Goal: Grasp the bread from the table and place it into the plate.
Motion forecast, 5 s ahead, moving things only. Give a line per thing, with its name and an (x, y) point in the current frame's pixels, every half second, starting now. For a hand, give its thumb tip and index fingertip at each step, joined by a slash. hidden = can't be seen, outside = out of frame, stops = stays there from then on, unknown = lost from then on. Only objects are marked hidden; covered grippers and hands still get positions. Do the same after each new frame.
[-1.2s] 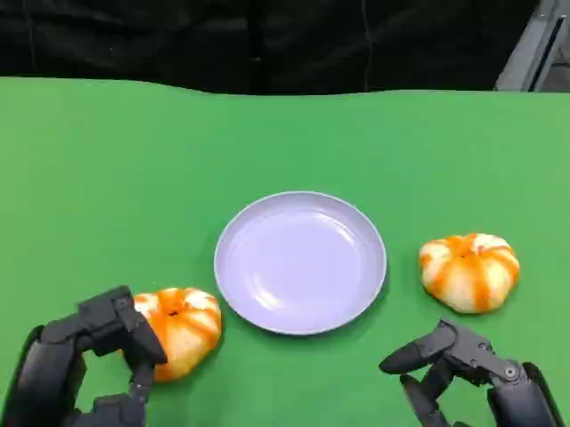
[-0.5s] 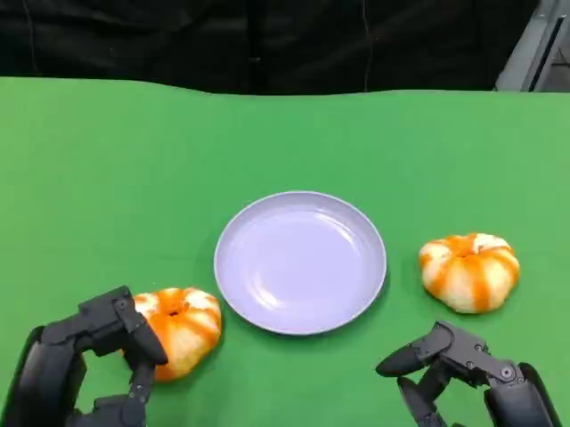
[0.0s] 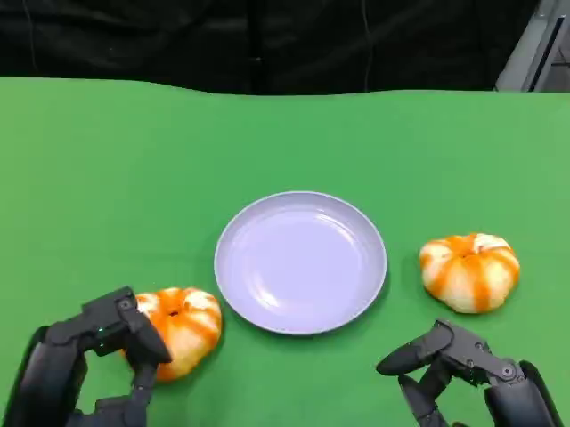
orange striped bread bun: (169, 334) (169, 334) (169, 334) (171, 332) (174, 329) (179, 317) (200, 299) (248, 274) (279, 269) (289, 282) (297, 292)
left robot hand: (148, 363)/(168, 359) (194, 382)/(193, 283) (174, 390)/(185, 271) (175, 381)/(190, 283) (176, 372)/(194, 295) (184, 354)/(196, 292) (199, 340)/(213, 277) (240, 315)/(261, 253) (262, 310)/(288, 240) (261, 327)/(291, 239) (259, 340)/(284, 233)
right robot hand: (401, 378)/(377, 369) (400, 379)/(377, 370) (393, 380)/(369, 371) (391, 383)/(367, 374) (389, 386)/(365, 377) (388, 383)/(363, 374) (387, 380)/(362, 371) (385, 383)/(361, 375) (383, 386)/(358, 378) (379, 387)/(354, 377) (375, 386)/(350, 377)

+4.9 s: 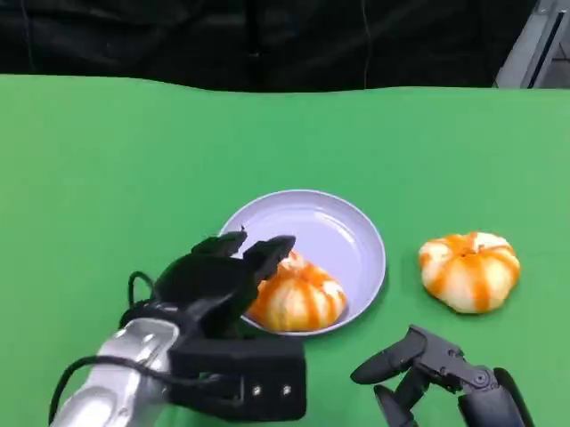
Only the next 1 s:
left robot hand: (260, 340)/(294, 238) (231, 349)/(249, 262) (171, 371)/(211, 358)

